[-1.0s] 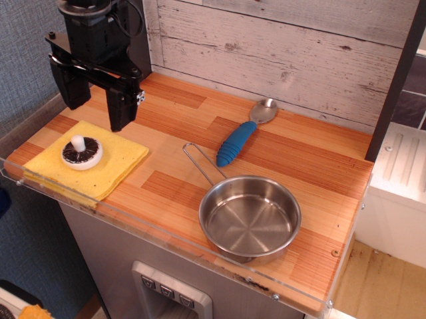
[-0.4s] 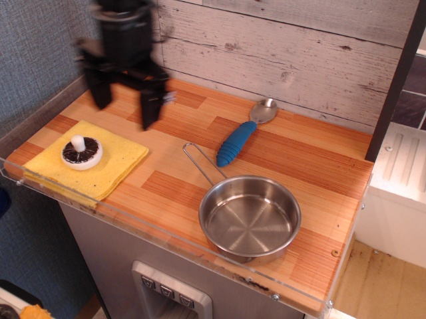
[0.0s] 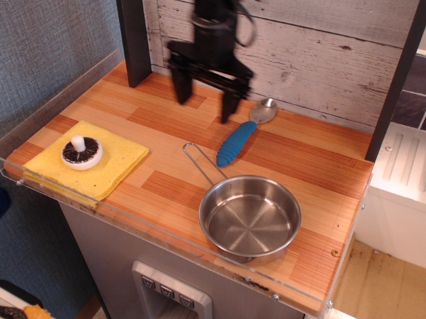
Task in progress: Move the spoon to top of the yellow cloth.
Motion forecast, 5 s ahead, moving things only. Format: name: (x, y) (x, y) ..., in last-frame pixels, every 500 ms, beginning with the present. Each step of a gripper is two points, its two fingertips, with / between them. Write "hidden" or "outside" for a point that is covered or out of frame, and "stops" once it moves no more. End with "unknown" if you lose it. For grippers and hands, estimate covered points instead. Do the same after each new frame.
spoon with blue handle: (246, 132) (246, 132) (244, 132) (241, 108) (238, 84) (184, 80) (151, 84) (152, 102) (150, 107) stops
black robot gripper: (183, 102)/(226, 121) (206, 131)/(247, 145) (215, 144)/(245, 154) (215, 123)/(239, 132) (214, 102)/(234, 109) (162, 94)/(180, 103) (130, 95)/(148, 104) (131, 110)/(151, 121) (126, 107)/(156, 122) (116, 84)/(150, 101) (97, 96)/(136, 112)

